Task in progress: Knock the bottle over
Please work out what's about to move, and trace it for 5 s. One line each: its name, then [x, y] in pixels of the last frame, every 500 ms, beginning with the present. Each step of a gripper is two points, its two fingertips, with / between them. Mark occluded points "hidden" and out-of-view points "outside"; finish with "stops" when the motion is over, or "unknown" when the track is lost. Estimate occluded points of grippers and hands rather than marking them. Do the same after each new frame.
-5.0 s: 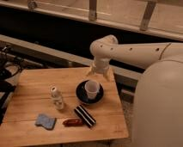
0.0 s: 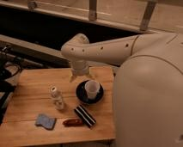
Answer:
robot's right gripper: [72, 82]/[93, 79] [71, 83]/[92, 80] [70, 84]/[90, 81] [69, 86]/[89, 82] [67, 88]/[87, 83] [66, 90]/[86, 85] [65, 91]/[85, 86] [63, 93]/[83, 87] [62, 93]/[82, 87] [61, 93]/[81, 87] [59, 93]/[79, 86]

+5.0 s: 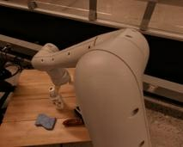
robot's right gripper: [59, 93]/[79, 86] [58, 93]/[77, 86] [58, 93]/[74, 87] [60, 93]/[66, 91] [61, 92]/[62, 91] [60, 92]/[61, 91] [59, 92]/[60, 91] [58, 92]/[59, 91] [57, 92]/[58, 91] [56, 91]/[58, 91] [56, 92]/[57, 92]

